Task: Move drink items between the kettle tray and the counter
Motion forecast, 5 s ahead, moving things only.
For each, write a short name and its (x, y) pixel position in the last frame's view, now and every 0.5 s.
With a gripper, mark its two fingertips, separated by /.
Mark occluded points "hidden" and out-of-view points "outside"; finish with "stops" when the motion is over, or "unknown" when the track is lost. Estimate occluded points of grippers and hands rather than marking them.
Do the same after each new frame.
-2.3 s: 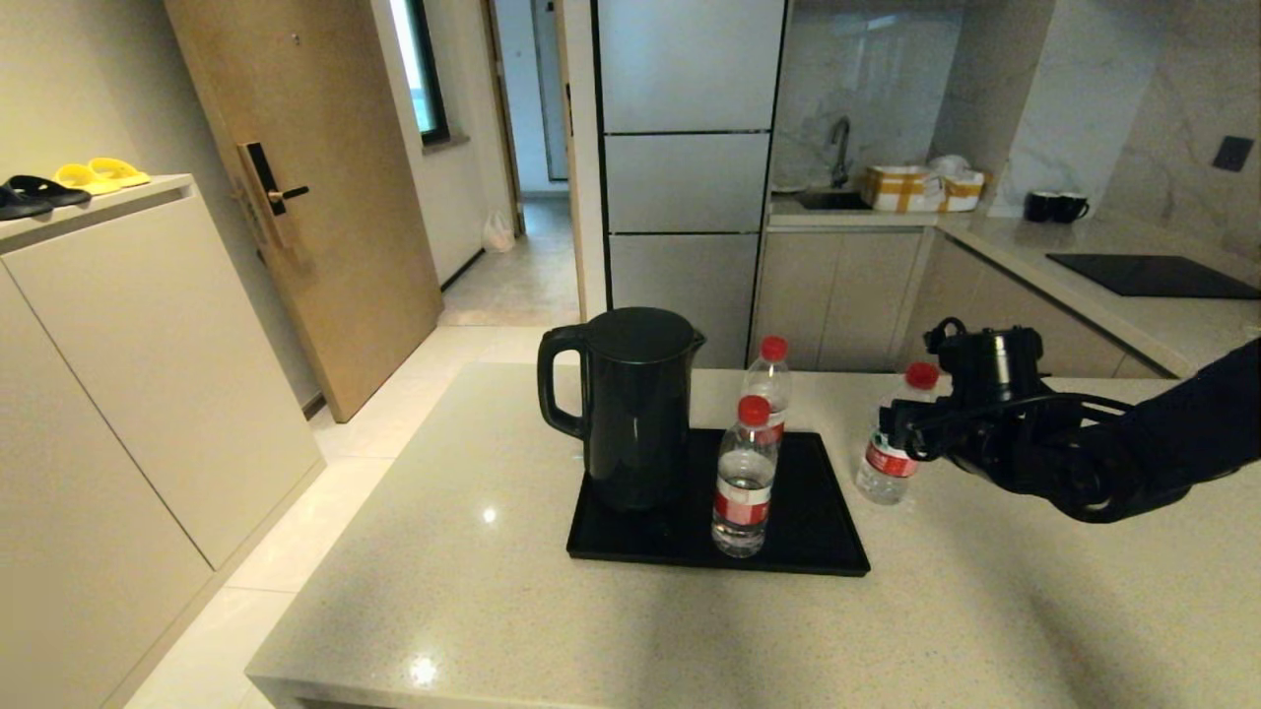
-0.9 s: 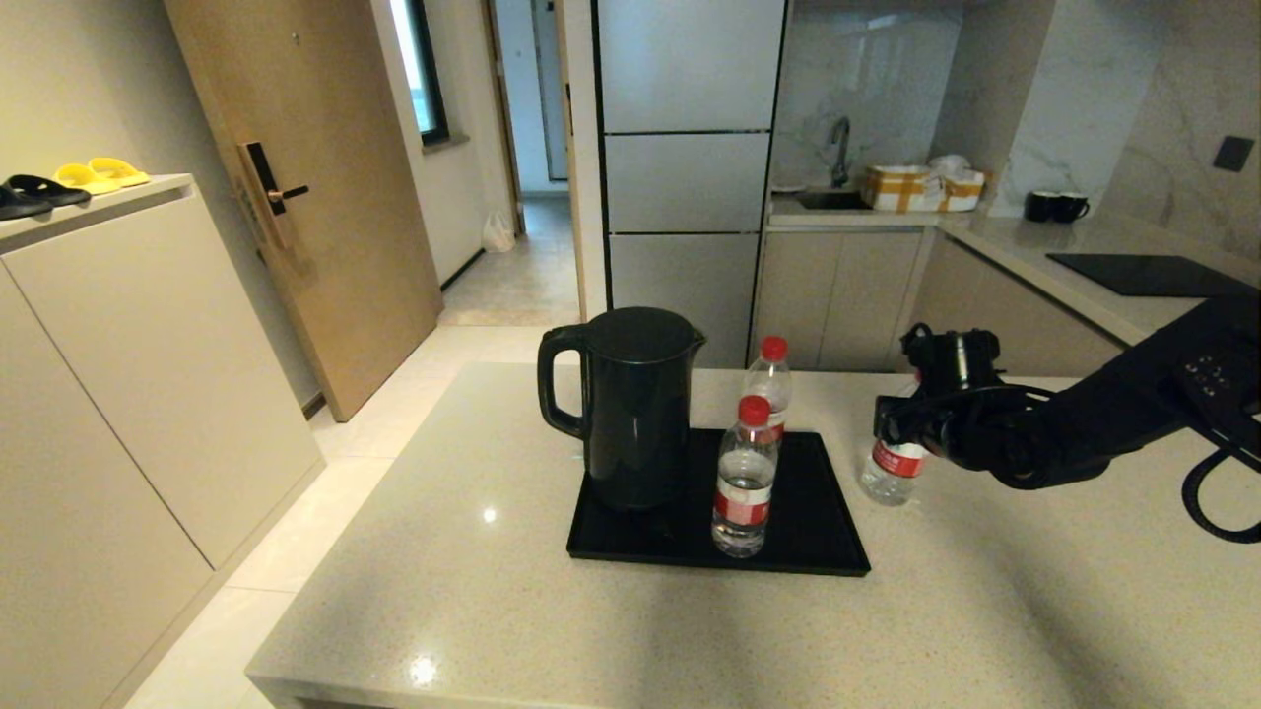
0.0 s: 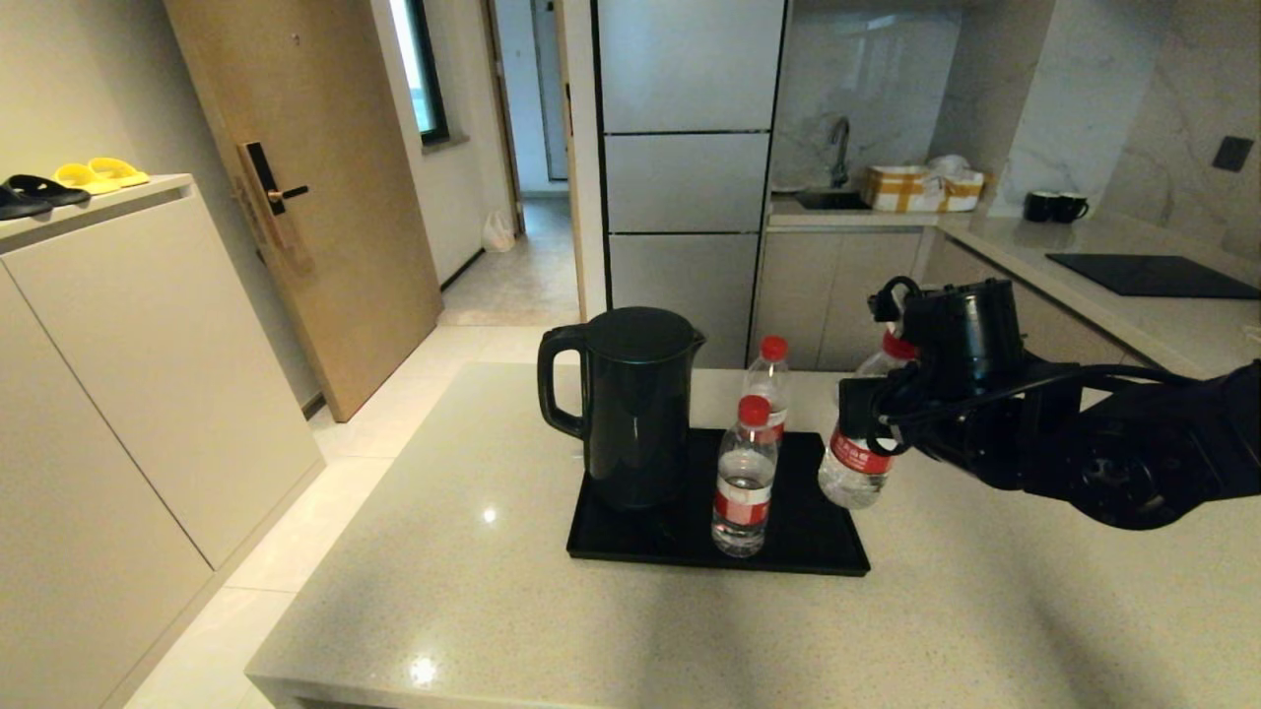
red-capped water bottle: (867, 423) (838, 455) (810, 481) (806, 485) stops
robot's right gripper: (843, 386)/(891, 382) (813, 410)/(860, 407) (791, 438)/(834, 437) (787, 453)/(829, 450) (774, 452)/(840, 447) (778, 443)/(858, 438) (812, 433)/(905, 430) (864, 397)/(972, 395) (947, 390)/(1019, 390) outside outside

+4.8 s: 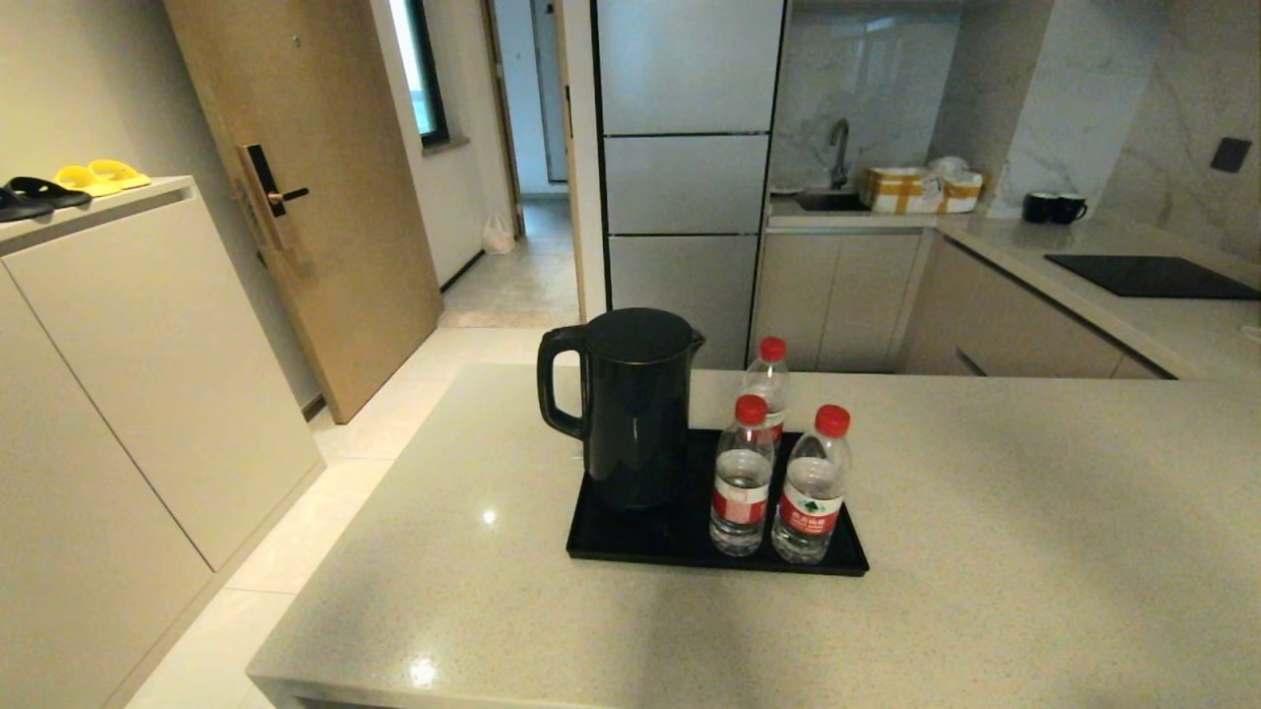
robot's right gripper: outside outside outside outside outside outside outside outside outside (1164, 576)/(1167, 575) (873, 512)/(919, 504)

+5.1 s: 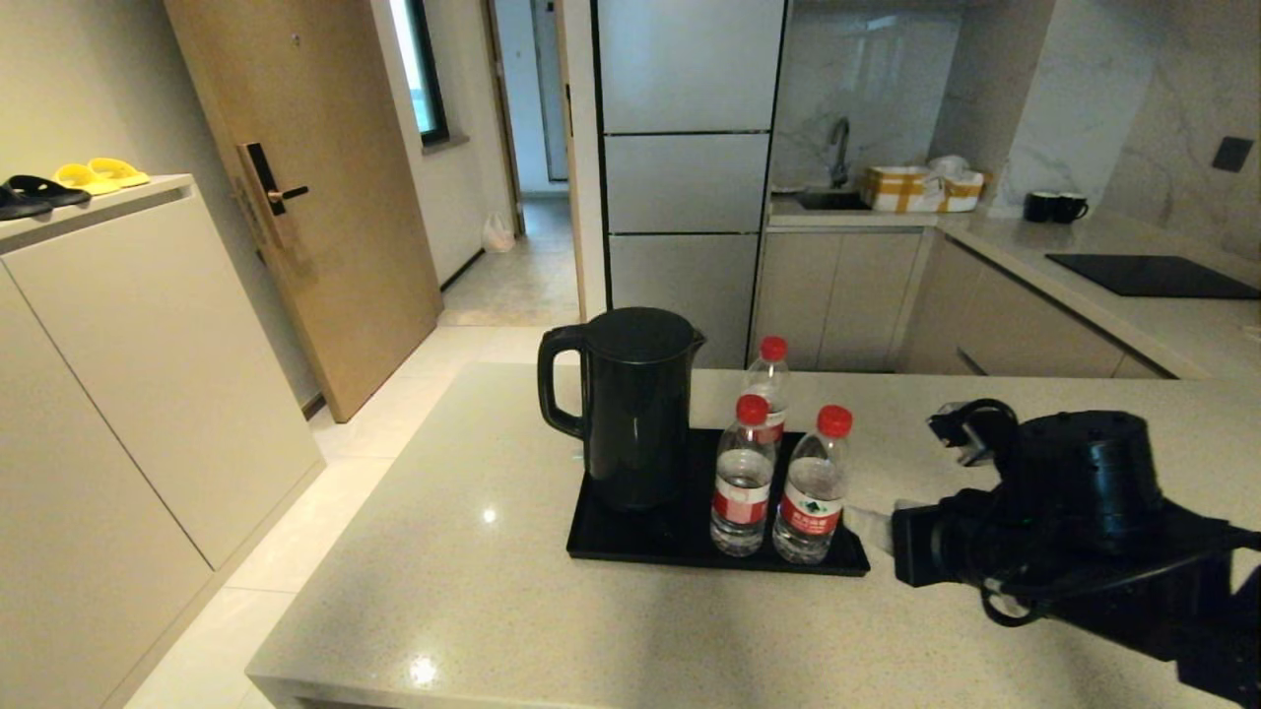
red-capped water bottle: (814, 490) (814, 490) (814, 490) (814, 489) (814, 484) (823, 484) (873, 467) (970, 466) (948, 486) stops
robot's right gripper: (850, 508)/(900, 500) (812, 491)/(884, 487) (800, 474)/(879, 475) (796, 461)/(876, 466) (793, 455)/(866, 460) (812, 458)/(851, 460) (862, 436)/(904, 440) (951, 435)/(998, 443) (931, 458)/(980, 466) (907, 474)/(982, 483) (919, 471)/(1008, 478)

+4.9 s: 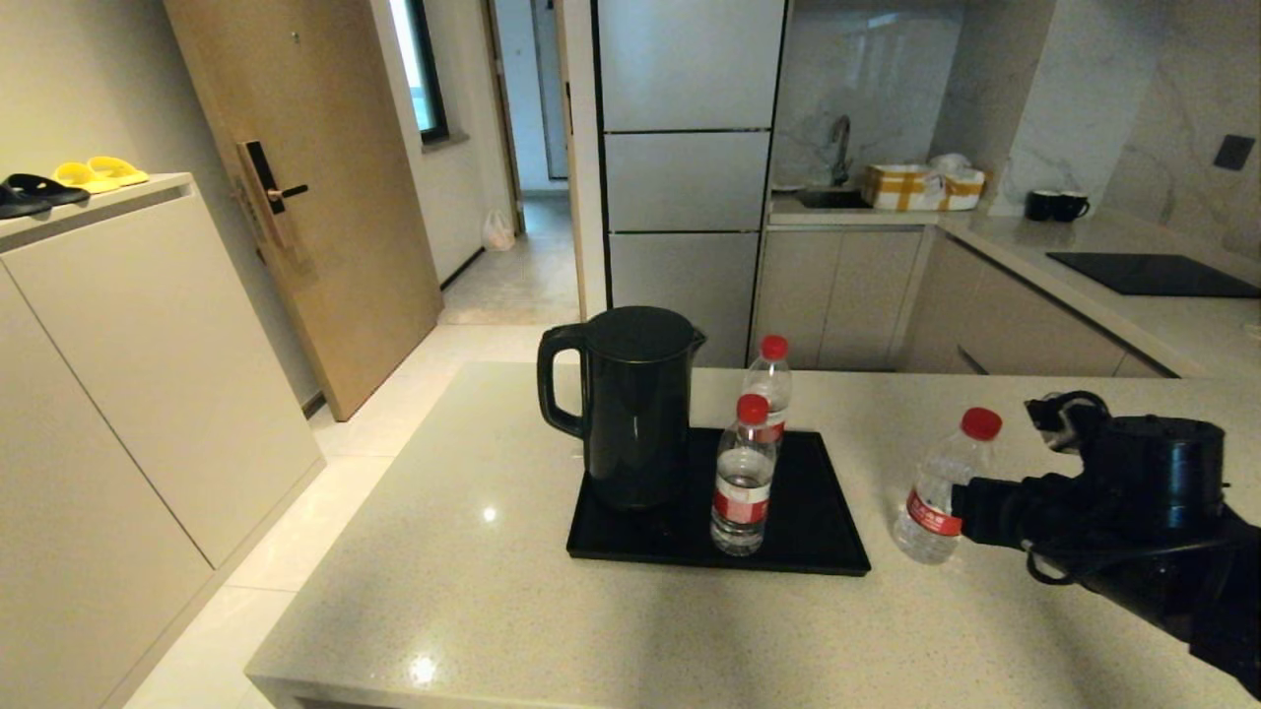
red-capped water bottle: (743, 479) (743, 479) (743, 479) (743, 479) (743, 479) (743, 479) (743, 479) (743, 479) (743, 479) (743, 480) (794, 484)
robot's right gripper: (914, 474)/(1001, 481) (999, 454)/(1083, 459) (1080, 489)/(1082, 489) (877, 463)/(880, 462) (748, 473)/(786, 467) (725, 477)/(793, 466) (709, 458)/(787, 447) (706, 458)/(787, 447) (700, 455)/(781, 445) (721, 453)/(764, 448) (740, 443)/(780, 439)

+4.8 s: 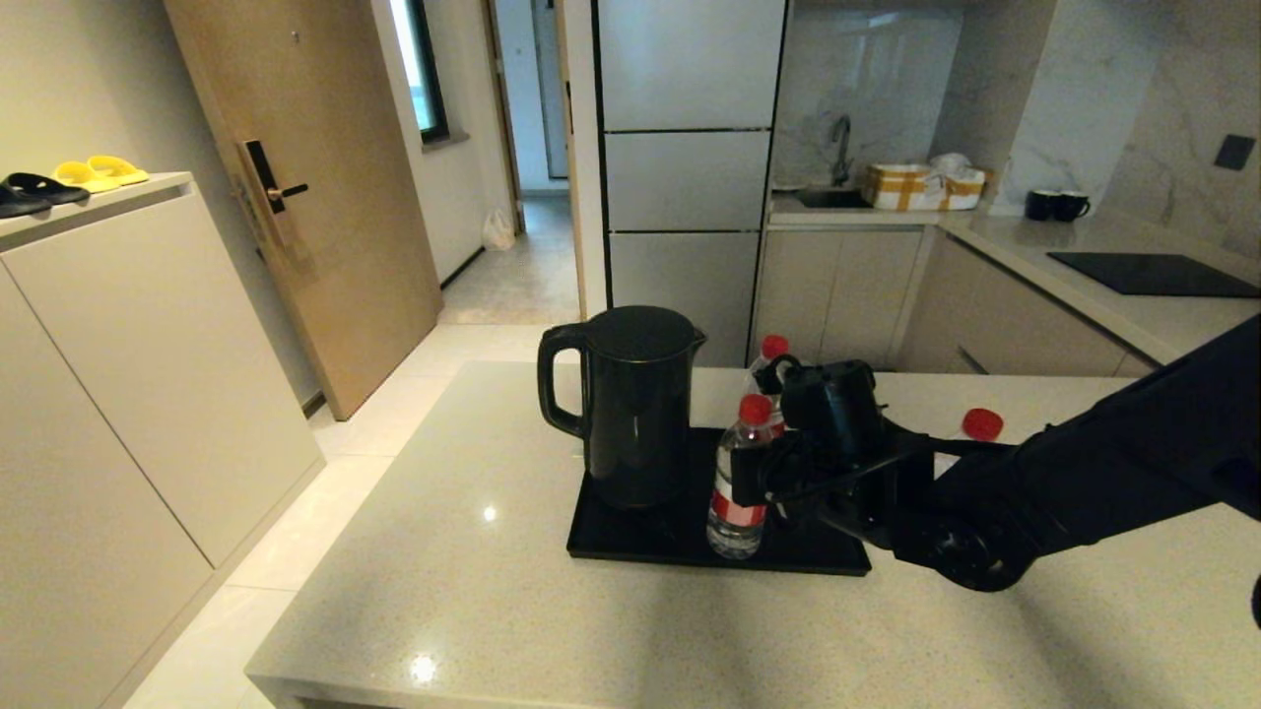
red-capped water bottle: (743, 481) (871, 489) (999, 497) (1118, 504) (1101, 519) (1091, 525) stops
robot's right gripper: (728, 452)/(767, 447) (811, 424)/(857, 422) (1013, 433)/(1070, 442) (1097, 464)/(1153, 480) (1089, 479)/(1142, 494) (1061, 504)/(1138, 526) (1053, 502)/(1150, 529) (1073, 486)/(1183, 514) (1138, 464)/(1256, 494) outside outside

